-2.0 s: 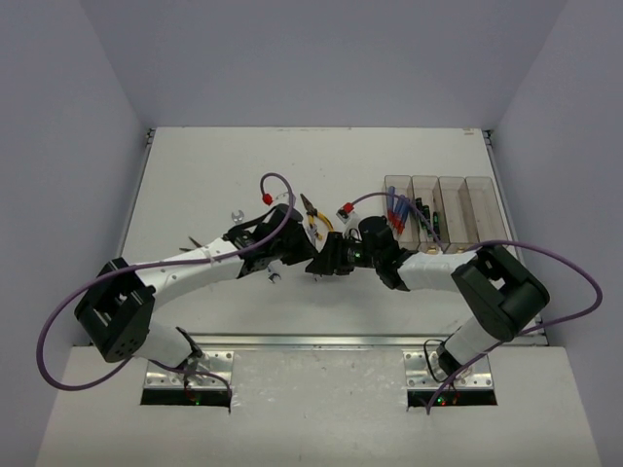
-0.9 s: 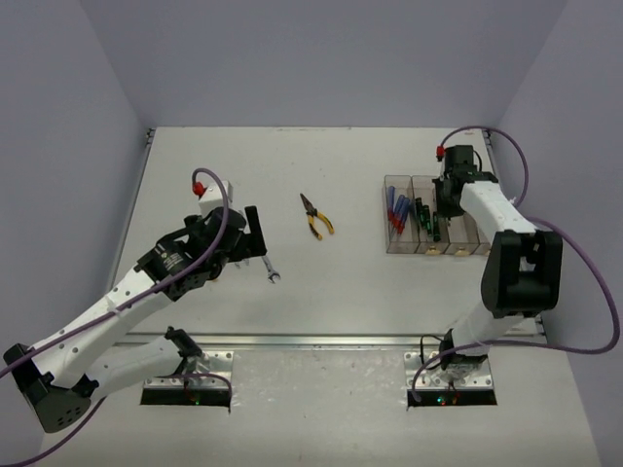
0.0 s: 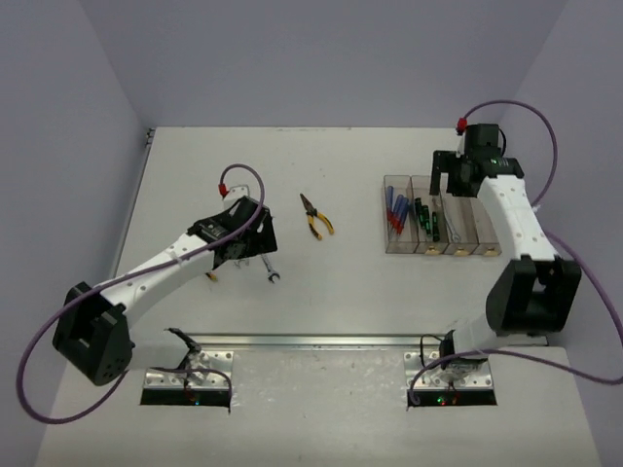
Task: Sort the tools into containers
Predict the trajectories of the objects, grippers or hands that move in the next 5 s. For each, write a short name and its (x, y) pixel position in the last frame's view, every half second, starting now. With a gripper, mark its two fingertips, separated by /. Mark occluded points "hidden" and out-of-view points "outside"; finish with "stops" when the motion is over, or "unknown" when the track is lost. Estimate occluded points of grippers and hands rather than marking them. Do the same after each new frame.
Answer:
silver wrench: (265, 257) (265, 257) (266, 256) (271, 257) (291, 269) (306, 263) (368, 222) (439, 190) (453, 216) (454, 219) hidden
robot's left gripper: (233, 249)/(267, 245) (250, 255)/(275, 246) (264, 253)/(270, 251) (269, 253)/(270, 253) (289, 262)/(290, 262) (304, 256)/(306, 255) (277, 243)/(309, 233) (244, 239)/(280, 238) (233, 241)/(270, 243) (232, 240)/(265, 234) (228, 241)/(251, 236)
robot's right gripper: (436, 193)/(471, 195) (395, 211)/(421, 218) (394, 208)/(419, 216) (378, 211)/(396, 214) (310, 275)/(325, 270) (296, 274)/(307, 271) (326, 257)/(326, 257) (464, 204)/(464, 204) (453, 210)/(466, 213) (400, 194)/(432, 198) (383, 236)/(410, 238)

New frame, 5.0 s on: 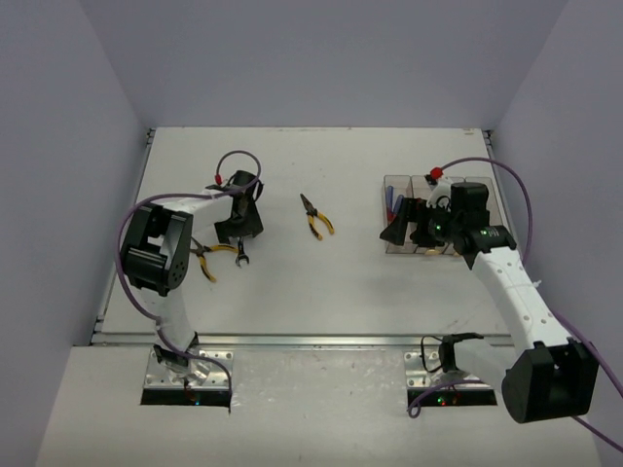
silver wrench: (239, 238) (247, 236) (253, 240) (268, 249) (290, 246) (334, 226) (414, 204) (454, 215) (456, 217) hidden hidden
yellow-handled pliers: (316, 217) (316, 217) (316, 217) (316, 217) (316, 217) (316, 217) (316, 217) (316, 217) (316, 217) (325, 213) (335, 209)
robot's left gripper: (231, 241)/(252, 236) (249, 233)/(249, 233) (251, 233)/(252, 233) (271, 249)/(273, 249) (293, 243)/(295, 243) (271, 235)/(302, 224) (212, 231)/(250, 223) (202, 236)/(240, 229) (208, 244)/(245, 236) (199, 242)/(238, 237) (201, 239)/(239, 235)
robot's right gripper: (382, 235)/(408, 236) (378, 233)/(402, 233) (367, 232)/(383, 234) (320, 265)/(338, 263) (289, 264)/(303, 263) (308, 259)/(308, 259) (444, 209)/(444, 209) (450, 215)/(469, 214) (354, 205)/(384, 196) (320, 215)/(333, 210) (326, 220)/(327, 220)

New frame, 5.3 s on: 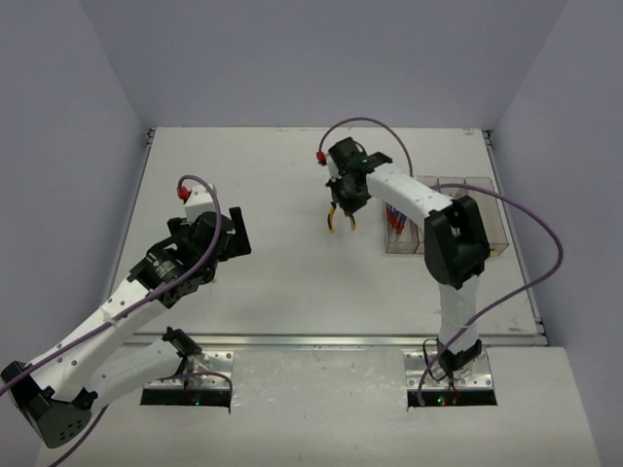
yellow-handled pliers: (341, 207) (465, 196) (500, 180) (492, 198) (486, 210) (483, 218) hidden (482, 220) stops
yellow-handled pliers: (208, 256) (208, 256) (208, 256) (208, 256) (208, 256) (208, 256) (208, 256) (208, 256) (207, 255) (217, 255) (283, 246)
robot's left gripper: (201, 239)/(239, 234) (201, 238)/(239, 233) (205, 239)/(243, 236) (205, 239)/(244, 237) (210, 240)/(248, 238) (198, 242)/(236, 236) (182, 258)/(208, 233) (187, 278)/(205, 259) (203, 278)/(206, 275) (221, 277)/(222, 276) (285, 263)/(286, 263)
robot's right gripper: (350, 212)/(350, 212) (477, 200)/(478, 199) (521, 190)/(521, 189) (510, 206)/(510, 205) (493, 212)/(508, 206) (463, 168)/(501, 164) (383, 208)/(413, 205) (365, 227)/(386, 224) (358, 231)/(372, 227) (330, 235)/(340, 231) (308, 246)/(319, 245)

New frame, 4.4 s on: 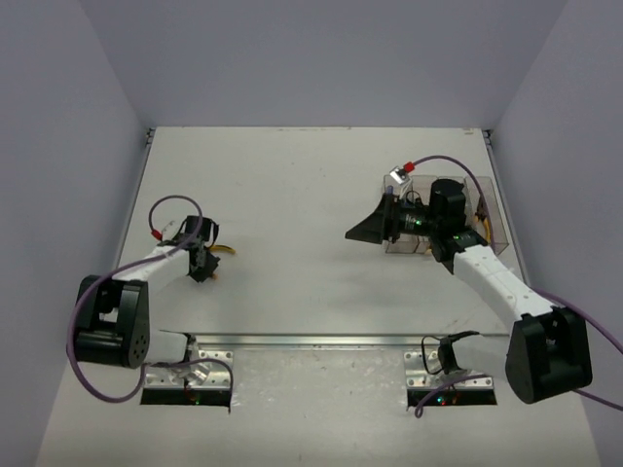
yellow-handled pliers: (208, 256) (274, 247) (304, 242) (323, 231) (435, 197) (455, 202) (474, 206) (482, 213) (484, 218) stops
robot's left gripper: (210, 274)/(211, 274) (279, 264)/(280, 264) (296, 260)/(297, 260) (290, 259)/(314, 255) (262, 228)/(295, 221) (235, 248)/(270, 252) (231, 248)/(264, 253) (227, 248)/(261, 251) (189, 232)/(229, 224) (162, 241)/(200, 229) (168, 242)/(205, 228)
robot's right gripper: (345, 236)/(352, 234) (309, 239)/(322, 238) (306, 259)/(314, 258) (313, 250)/(315, 250) (418, 213)/(421, 213) (481, 203)/(484, 202) (484, 220)/(488, 219) (477, 199)/(507, 196) (452, 206)/(495, 209) (442, 259)/(483, 257) (445, 265)/(486, 263)

